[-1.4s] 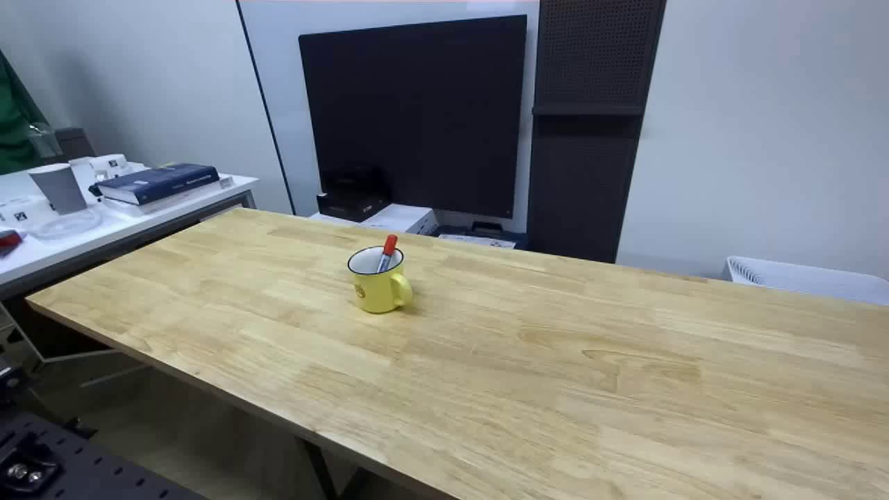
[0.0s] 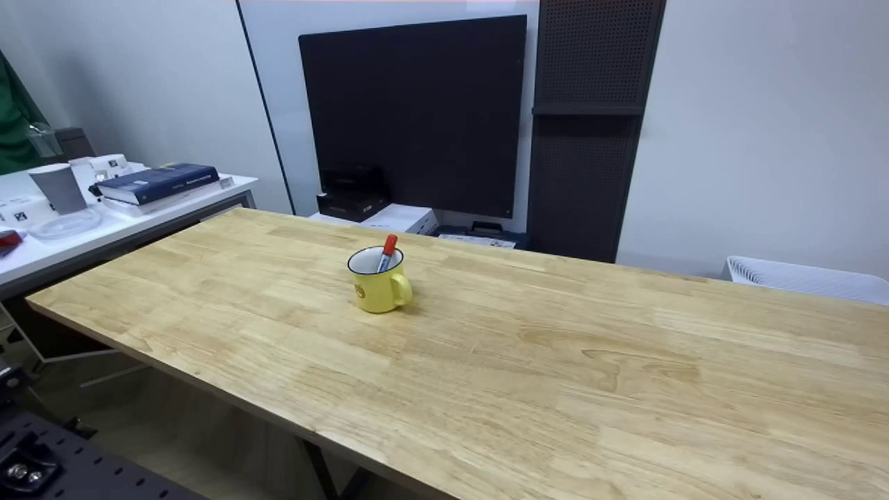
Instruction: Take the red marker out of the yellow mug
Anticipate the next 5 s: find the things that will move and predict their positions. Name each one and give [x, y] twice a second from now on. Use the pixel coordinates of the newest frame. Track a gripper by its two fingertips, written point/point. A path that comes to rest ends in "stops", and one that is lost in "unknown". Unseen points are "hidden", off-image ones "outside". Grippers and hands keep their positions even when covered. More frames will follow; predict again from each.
gripper: outside [377, 50]/[308, 64] [381, 53]/[318, 60] [383, 117]/[332, 122] [399, 136]/[349, 142] [400, 185]/[352, 189] [412, 214]/[366, 218] [413, 220]/[367, 224] [410, 232]/[365, 238] stops

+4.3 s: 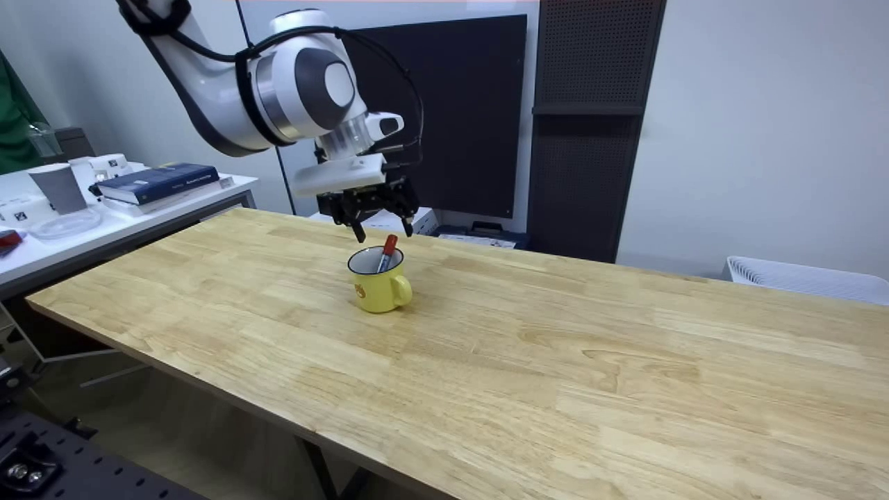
red marker: [381, 268] [381, 268] [381, 268] [383, 265] [383, 260] [397, 228] [405, 206] [387, 238] [397, 272] [412, 296] [424, 303]
gripper: [409, 234]/[365, 240] [412, 237]/[370, 241] [408, 242]/[380, 244] [399, 240]/[389, 241] [396, 231]/[386, 232] [407, 197]/[396, 198] [427, 171]/[416, 172] [412, 210]/[400, 209] [428, 250]/[416, 246] [444, 276]/[433, 272] [452, 286]/[442, 281]

